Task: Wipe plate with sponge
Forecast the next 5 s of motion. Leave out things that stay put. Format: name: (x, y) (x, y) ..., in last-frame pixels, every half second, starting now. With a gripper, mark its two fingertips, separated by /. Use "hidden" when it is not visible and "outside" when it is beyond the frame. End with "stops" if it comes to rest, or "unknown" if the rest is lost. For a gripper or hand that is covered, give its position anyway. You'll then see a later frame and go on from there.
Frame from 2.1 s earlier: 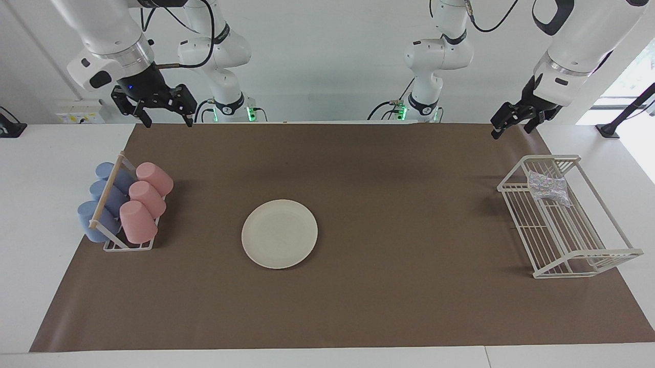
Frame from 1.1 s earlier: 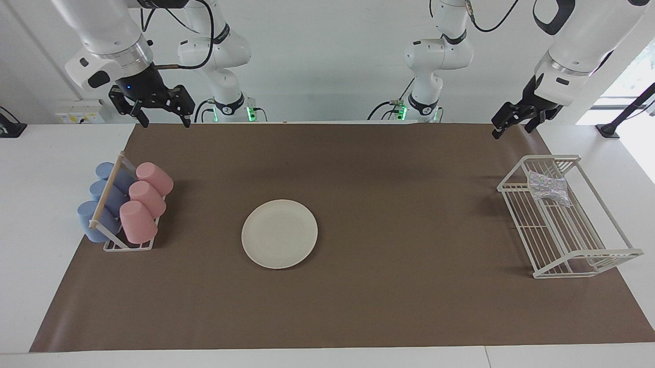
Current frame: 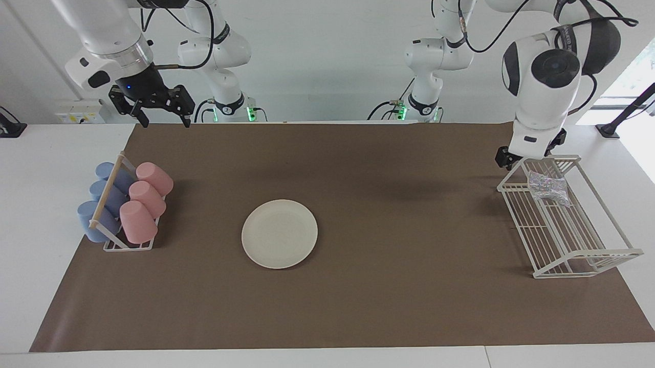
silver mesh sponge: (548, 187) (548, 187) (548, 187) (548, 187) (551, 188) (551, 188) (534, 171) (488, 155) (461, 146) (422, 139) (377, 128)
robot's left gripper: (513, 178)/(547, 165) (524, 189)/(558, 176) (528, 192)/(559, 179) (530, 193)/(557, 181) (543, 190)/(549, 187) (548, 189)/(550, 188) (531, 166)/(533, 165) (486, 147)/(487, 147) (449, 138)/(449, 138) (402, 123)/(402, 123) (386, 122)/(386, 123)
robot's right gripper: (148, 125)/(187, 125) (151, 125)/(190, 125) (157, 124)/(196, 125) (166, 122)/(203, 126) (171, 119)/(207, 127) (183, 114)/(217, 124) (196, 110)/(228, 124) (208, 109)/(234, 123) (242, 102)/(262, 121) (300, 96)/(312, 116) (347, 101)/(357, 118)

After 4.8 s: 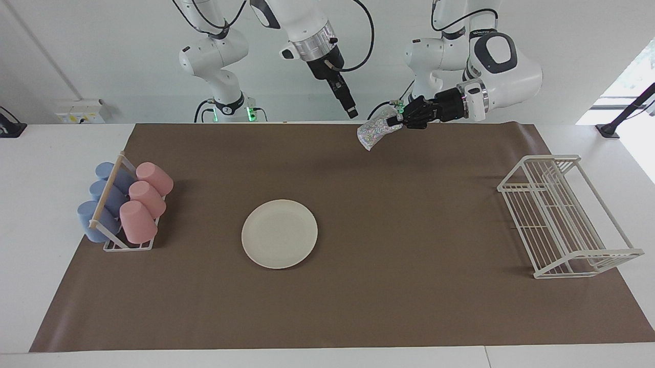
silver mesh sponge: (380, 129) (372, 126) (370, 124) (369, 124) (369, 124) (357, 138) (326, 174) (302, 213) (285, 222) (281, 224) (270, 227)
robot's left gripper: (390, 123)/(390, 123) (381, 120)/(381, 121) (380, 119)/(380, 120) (377, 118)/(377, 119) (379, 109)/(381, 122) (397, 122)/(407, 135) (425, 137)/(443, 144) (454, 146)/(479, 149) (466, 148)/(491, 150) stops
robot's right gripper: (337, 96)/(347, 115) (355, 109)/(366, 125) (360, 116)/(370, 132) (365, 126)/(367, 129) (365, 127)/(366, 128) (343, 144)/(345, 145) (306, 196)/(308, 198) (299, 216)/(300, 218) (275, 229)/(276, 230) (285, 225)/(287, 226) (278, 228)/(280, 229)

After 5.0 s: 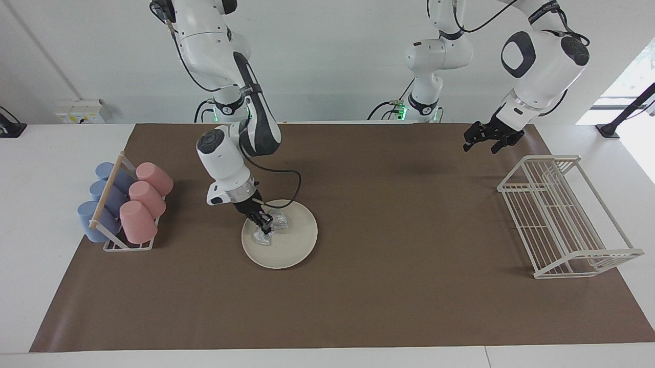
silver mesh sponge: (269, 227) (283, 223) (299, 211) (303, 175) (316, 137) (340, 120) (342, 120) (342, 120) (342, 120) (343, 122) (346, 124)
robot's left gripper: (466, 149)/(492, 151) (468, 149)/(494, 151) (468, 149)/(494, 151) (470, 151)/(496, 153) (433, 145)/(452, 150) (410, 123)/(419, 134) (378, 100)/(381, 116) (348, 102)/(353, 117) (346, 104)/(349, 112) (348, 105)/(348, 105) (350, 106)/(350, 107)
robot's right gripper: (273, 229)/(275, 231) (271, 230)/(273, 231) (293, 223)/(295, 224) (296, 187)/(298, 189) (316, 130)/(318, 132) (335, 122)/(337, 124) (337, 122)/(339, 124) (337, 122)/(339, 124) (336, 122)/(338, 124) (337, 122)/(339, 124) (326, 115)/(337, 127)

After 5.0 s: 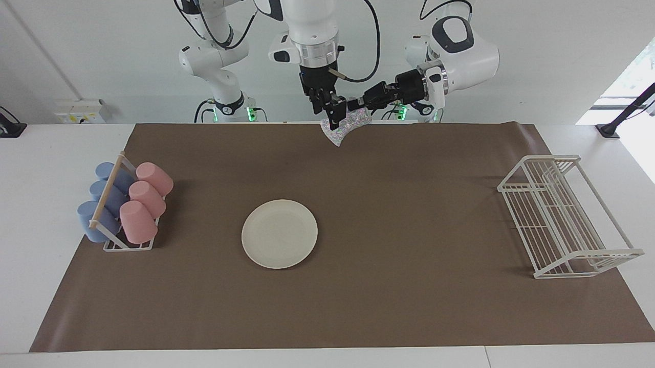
silver mesh sponge: (346, 124) (367, 136) (416, 152) (443, 163) (479, 166) (521, 171) (550, 181) (553, 194) stops
robot's left gripper: (351, 106)/(351, 107) (370, 118)/(371, 119) (416, 138)/(417, 138) (447, 150)/(448, 149) (480, 151)/(482, 150) (513, 157)/(515, 156) (540, 171)/(541, 169) (544, 184)/(546, 183) (543, 186)/(548, 184) (530, 192)/(556, 177) (524, 186)/(555, 168)
robot's right gripper: (323, 115)/(336, 128) (253, 120)/(281, 135) (175, 122)/(211, 127) (146, 107)/(185, 106) (138, 116)/(177, 114) stops

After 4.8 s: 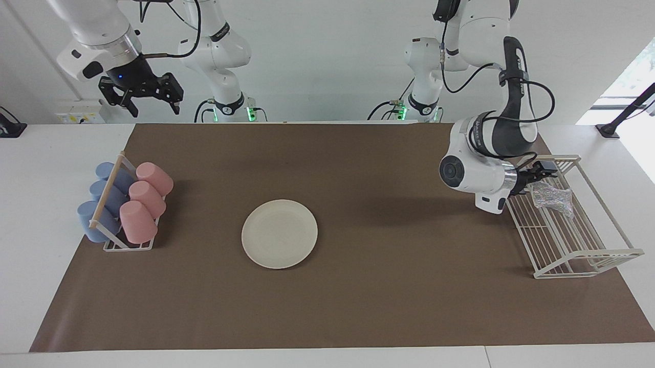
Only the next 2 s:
robot's left gripper: (525, 190)/(554, 173) (519, 177)/(551, 158) (524, 141)/(557, 129) (498, 120)/(528, 114) (503, 137)/(534, 131)

